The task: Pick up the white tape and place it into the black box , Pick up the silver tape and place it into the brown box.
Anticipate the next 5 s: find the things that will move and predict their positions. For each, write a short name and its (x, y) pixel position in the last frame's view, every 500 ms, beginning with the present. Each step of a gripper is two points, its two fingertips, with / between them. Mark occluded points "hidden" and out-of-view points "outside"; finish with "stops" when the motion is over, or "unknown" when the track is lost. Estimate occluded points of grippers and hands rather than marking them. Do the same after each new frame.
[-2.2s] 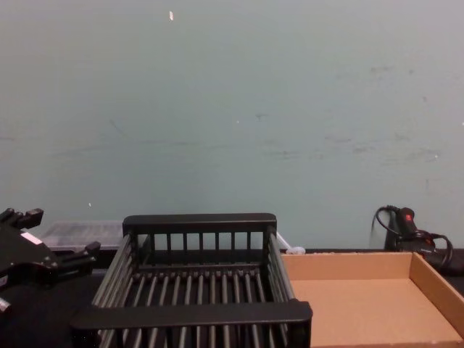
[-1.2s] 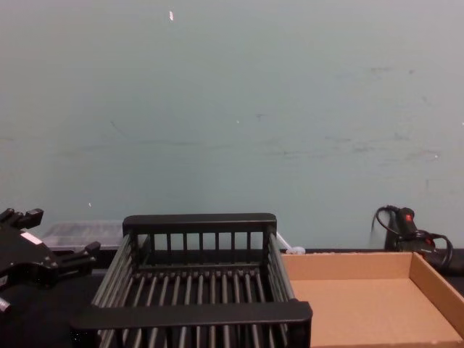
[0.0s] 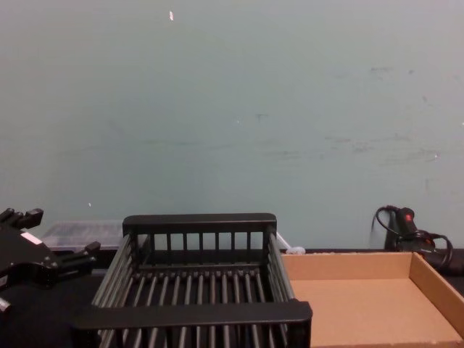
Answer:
white tape roll: hidden hidden (453, 343) (456, 326) (422, 299) (363, 277) (311, 254) (270, 245) (245, 238) (231, 235) (230, 235)
robot's right gripper: outside outside outside outside (449, 269)/(454, 267) (386, 249)/(391, 247) (337, 227)/(342, 225) (296, 220)/(301, 218) (268, 213)/(273, 211) (256, 209)/(261, 207) (253, 211)/(258, 209)

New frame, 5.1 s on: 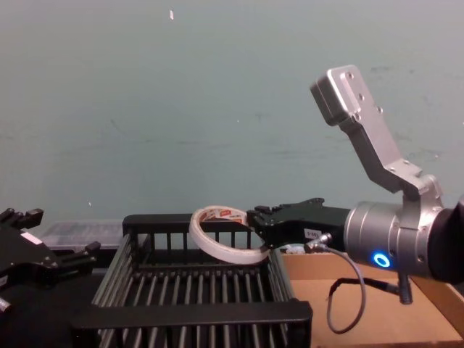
white tape roll: (230, 235) (232, 260) (233, 286) (235, 306) stops
robot's right gripper: (254, 211)/(258, 209) (250, 211)/(260, 207) (237, 215)/(269, 203) (240, 217)/(286, 201) (259, 219)/(306, 203) (283, 221)/(331, 205) (318, 237)/(366, 220) (351, 270)/(398, 242) (361, 330)/(407, 293) outside/(398, 346) outside

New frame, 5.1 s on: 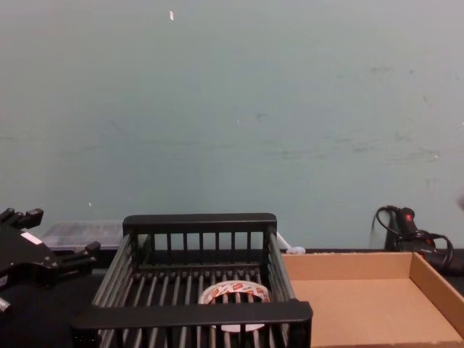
robot's right gripper: outside outside outside outside outside outside outside outside outside outside (316, 323)/(325, 315)

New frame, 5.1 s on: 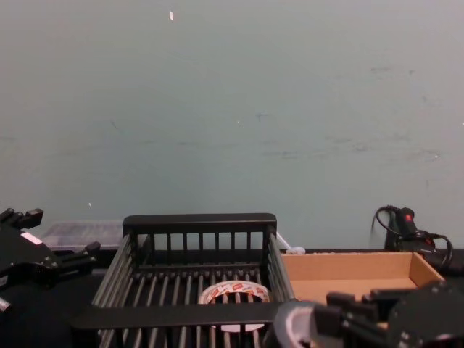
silver tape roll: (308, 340) (328, 295) (355, 249) (362, 242) (366, 249) (364, 264) (363, 278) (365, 287) (371, 315) (373, 319) (373, 319)
robot's right gripper: (318, 311)/(326, 303) (337, 263)/(346, 258) (369, 225)/(378, 222) (378, 218)/(387, 217) (379, 228)/(388, 227) (377, 245)/(385, 245) (376, 261)/(384, 260) (376, 260)/(384, 259) (365, 260)/(391, 257) (355, 261)/(402, 256) (367, 253)/(420, 248)

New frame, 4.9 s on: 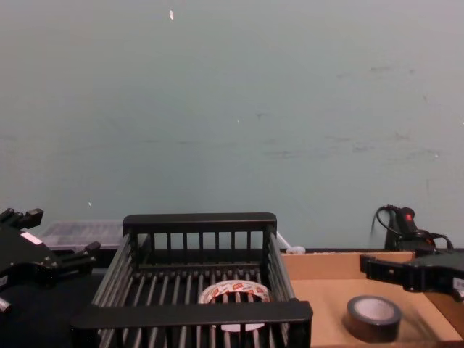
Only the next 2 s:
robot's right gripper: (365, 256)/(416, 251) (383, 248)/(439, 242) (406, 247)/outside (403, 255)/outside (400, 263)/(462, 251)

